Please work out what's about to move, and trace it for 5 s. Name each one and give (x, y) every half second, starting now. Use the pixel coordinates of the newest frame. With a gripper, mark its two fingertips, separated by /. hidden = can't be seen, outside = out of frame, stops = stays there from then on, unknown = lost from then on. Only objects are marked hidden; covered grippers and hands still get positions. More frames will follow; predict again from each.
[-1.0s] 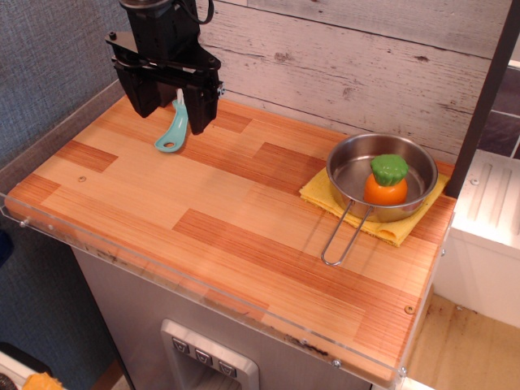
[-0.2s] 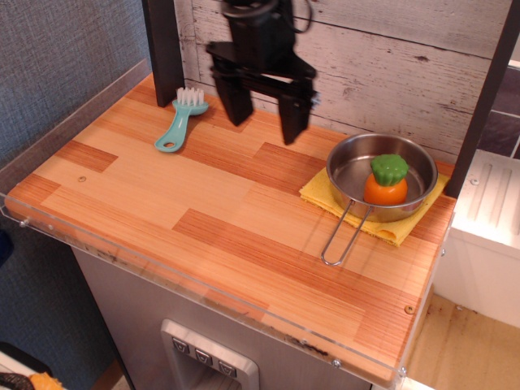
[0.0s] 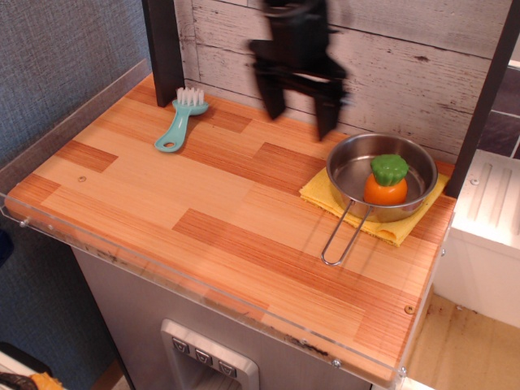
orange toy carrot with green top: (387, 181) (387, 183) (390, 185) (389, 182) (388, 180) (401, 178) (295, 109) (160, 84) (54, 108) (39, 115) (49, 107)
black robot gripper: (275, 116)/(323, 137) (342, 134)/(378, 161) (362, 145)/(392, 177) (360, 158)/(389, 187) (362, 160)/(384, 179) (375, 163)/(398, 181) (265, 92)/(298, 104) (132, 71)/(168, 81) (23, 96)/(54, 102) (3, 111)/(32, 116) (10, 104)/(40, 110)

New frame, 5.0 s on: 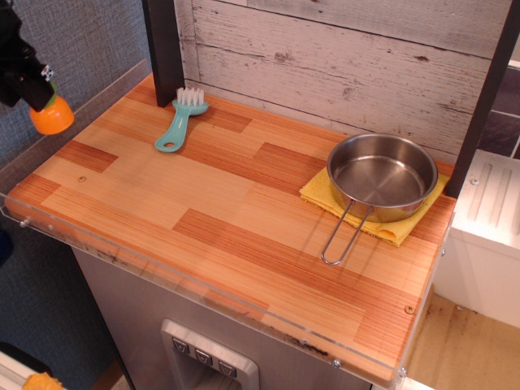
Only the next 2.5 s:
orange toy carrot with green top: (49, 107) (70, 121) (94, 135) (99, 142) stops
black robot gripper: (10, 104)/(40, 110) (35, 116)/(64, 123) (61, 128)/(89, 136) (59, 132)/(96, 142) (35, 78)/(80, 89) (58, 89)/(106, 104)

